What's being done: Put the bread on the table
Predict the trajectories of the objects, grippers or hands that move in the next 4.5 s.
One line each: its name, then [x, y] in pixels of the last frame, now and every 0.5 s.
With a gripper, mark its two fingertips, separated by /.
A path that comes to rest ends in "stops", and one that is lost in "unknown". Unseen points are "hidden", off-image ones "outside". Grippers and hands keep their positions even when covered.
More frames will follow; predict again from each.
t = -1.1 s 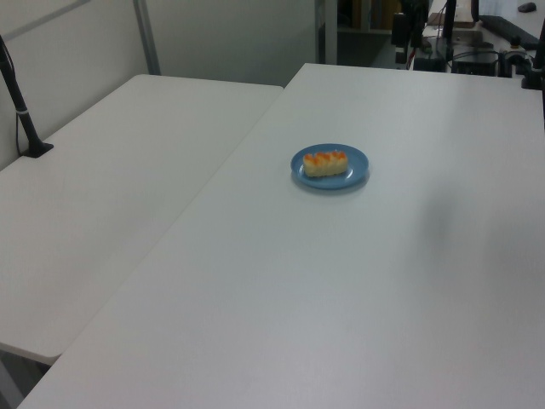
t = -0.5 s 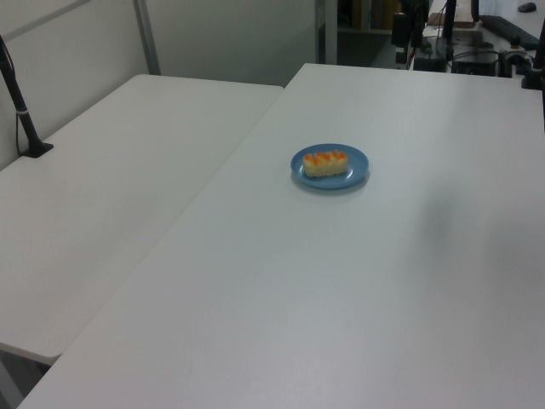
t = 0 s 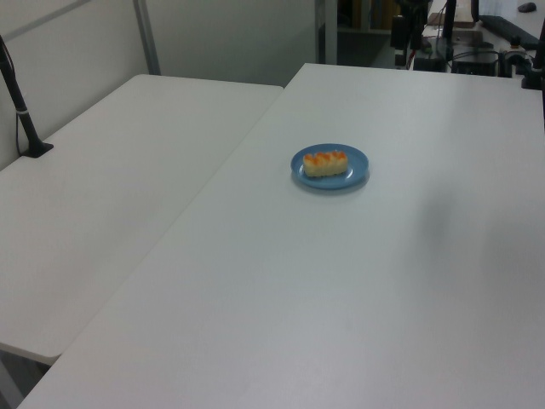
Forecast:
bread loaf with orange top: [325, 164] [325, 164] [325, 164] [325, 164] [325, 163] [323, 158] [317, 162] [310, 192] [310, 211] [310, 211]
robot gripper: [399, 66]/[414, 50] [377, 89]/[390, 72] [348, 127]/[356, 107] [331, 157]/[335, 137] [322, 168]/[326, 154] [318, 166]/[322, 155] [312, 169]/[318, 158] [303, 198]/[312, 183] [303, 206]/[315, 185] [302, 186]/[317, 164]

